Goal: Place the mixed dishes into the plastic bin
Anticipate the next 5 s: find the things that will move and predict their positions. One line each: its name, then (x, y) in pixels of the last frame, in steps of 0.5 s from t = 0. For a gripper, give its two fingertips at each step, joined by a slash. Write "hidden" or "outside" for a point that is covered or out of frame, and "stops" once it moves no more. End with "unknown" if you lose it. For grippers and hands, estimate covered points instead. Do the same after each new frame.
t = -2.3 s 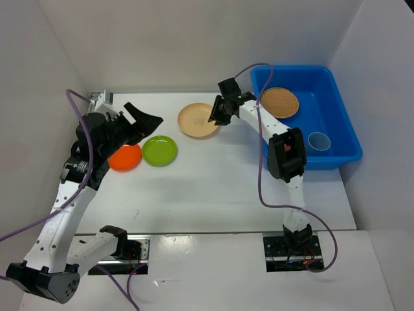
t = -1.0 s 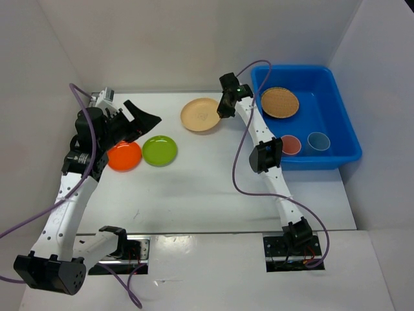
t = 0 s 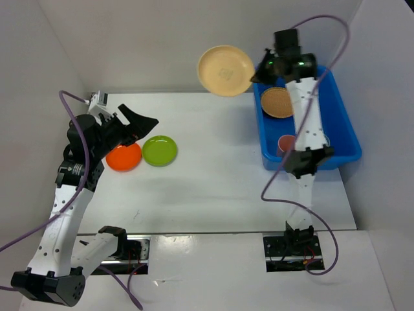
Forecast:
tan plate: (226, 71) (282, 73) (286, 88) (281, 95) (282, 98) (281, 102) stops
green plate: (160, 150) (160, 150) (160, 150) (160, 150) (160, 150) (160, 150) (160, 150) (160, 150) (159, 150) (159, 149) (182, 135)
robot's left gripper: (143, 127)/(156, 120) (146, 127)/(158, 120) (145, 126)/(157, 119) (144, 128)/(157, 120) (144, 129)/(157, 121) (141, 129)/(154, 122) (140, 132)/(152, 124) (136, 133)/(149, 126) (135, 135)/(149, 128) (133, 128)/(146, 120) (142, 87)/(151, 76)
robot's right gripper: (253, 81)/(253, 81) (310, 86)/(310, 86) (304, 102)/(304, 102) (298, 109)/(298, 109) (300, 109)/(301, 111) (293, 88)/(308, 101) (221, 96)/(238, 100) (175, 151)/(189, 154) (170, 151)/(178, 154) (170, 151)/(170, 151) (195, 131)/(195, 131)

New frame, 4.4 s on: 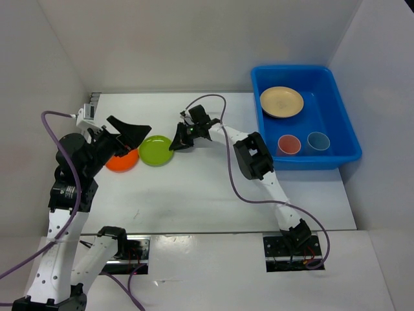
green plate: (156, 150) (170, 146) (247, 75) (283, 78) (285, 86) (284, 90) (278, 99) stops
orange plate: (120, 155) (120, 155) (120, 155) (120, 155) (120, 155) (120, 155) (120, 155) (122, 151) (137, 137) (165, 137) (173, 139)
robot's left gripper: (135, 133)/(149, 126) (129, 89)/(141, 77) (130, 122)/(137, 107) (112, 143)/(115, 125) (112, 169)/(113, 152) (117, 180)/(118, 167) (118, 174)/(119, 166) (117, 164)/(117, 164) (129, 142)/(129, 142) (151, 147)/(151, 147) (158, 149)/(158, 149)
robot's right gripper: (170, 151)/(170, 151) (184, 147)/(184, 147) (260, 78)/(260, 78) (293, 91)/(293, 91) (293, 98)/(293, 98) (293, 100)/(293, 100) (287, 90)/(294, 106) (283, 71)/(292, 88) (201, 97)/(215, 102) (170, 144)/(184, 146) (176, 149)/(186, 150)

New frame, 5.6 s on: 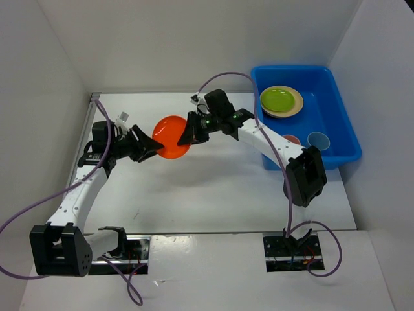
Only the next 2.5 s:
orange plate: (172, 137) (255, 87) (288, 85) (284, 92) (277, 100) (277, 99)
robot's right gripper: (179, 144)/(180, 144) (249, 98)/(249, 98) (285, 96)/(285, 97) (282, 92)/(284, 95) (278, 99)/(287, 115) (286, 95)/(297, 112)

